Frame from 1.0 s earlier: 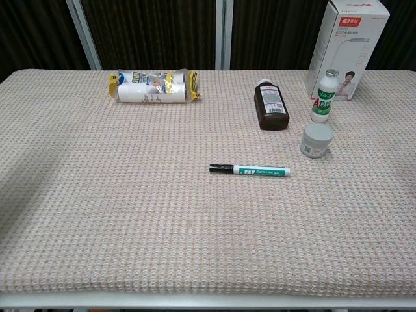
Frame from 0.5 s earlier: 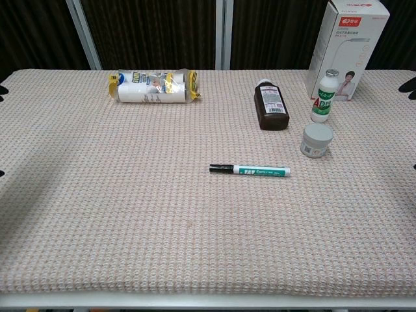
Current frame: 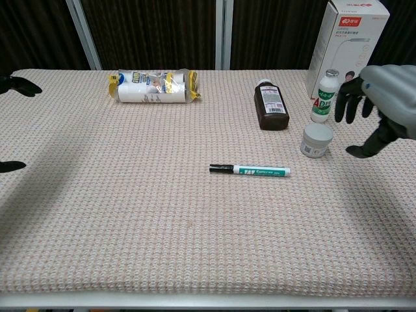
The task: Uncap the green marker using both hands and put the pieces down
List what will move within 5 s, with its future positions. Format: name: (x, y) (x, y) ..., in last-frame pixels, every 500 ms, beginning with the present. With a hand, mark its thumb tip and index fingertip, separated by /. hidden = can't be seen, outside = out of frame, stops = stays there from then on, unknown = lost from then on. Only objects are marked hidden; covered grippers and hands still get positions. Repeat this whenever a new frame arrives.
green and white marker: (257, 171) (257, 171) (257, 171) (257, 171) (257, 170) (257, 169) (259, 165) (250, 142) (228, 115) (206, 104) (192, 102)
black marker cap: (222, 169) (222, 169) (222, 169) (222, 169) (222, 167) (222, 166) (223, 162) (213, 140) (190, 114) (168, 103) (153, 101)
left robot hand: (24, 165)/(40, 91) (27, 172)/(42, 101) (31, 183)/(48, 113) (35, 190)/(53, 123) (34, 192)/(54, 126) (35, 195)/(54, 129) (36, 194)/(55, 128) (53, 175)/(70, 113) (94, 144)/(105, 94) (141, 123)/(145, 84) (148, 113)/(148, 88)
right robot hand: (348, 150)/(338, 120) (296, 157)/(290, 140) (283, 177)/(273, 157) (282, 178)/(272, 160) (270, 178)/(263, 162) (268, 178)/(260, 164) (270, 173)/(261, 159) (260, 150)/(253, 137) (238, 123)/(230, 109) (216, 113)/(208, 98) (201, 112)/(194, 97)

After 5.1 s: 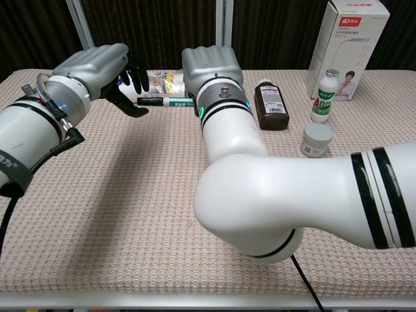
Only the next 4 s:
green and white marker: (189, 103) (190, 102) (190, 102) (186, 105) (192, 102) (217, 116) (227, 148) (231, 155) (231, 156)
black marker cap: (150, 101) (151, 101) (151, 101) (147, 102) (136, 101) (110, 122) (116, 153) stops
left robot hand: (147, 111)/(146, 90) (142, 116)/(140, 97) (147, 111)/(145, 94) (151, 108)/(148, 96) (143, 106)/(136, 97) (114, 124)/(106, 117) (114, 142)/(109, 128) (85, 132)/(82, 88) (31, 159)/(27, 90)
right robot hand: (198, 112)/(191, 97) (200, 112)/(192, 97) (200, 112)/(192, 97) (194, 115)/(187, 100) (204, 111)/(197, 96) (232, 127)/(224, 111) (242, 154)/(233, 135) (268, 145)/(256, 101) (356, 150)/(335, 65)

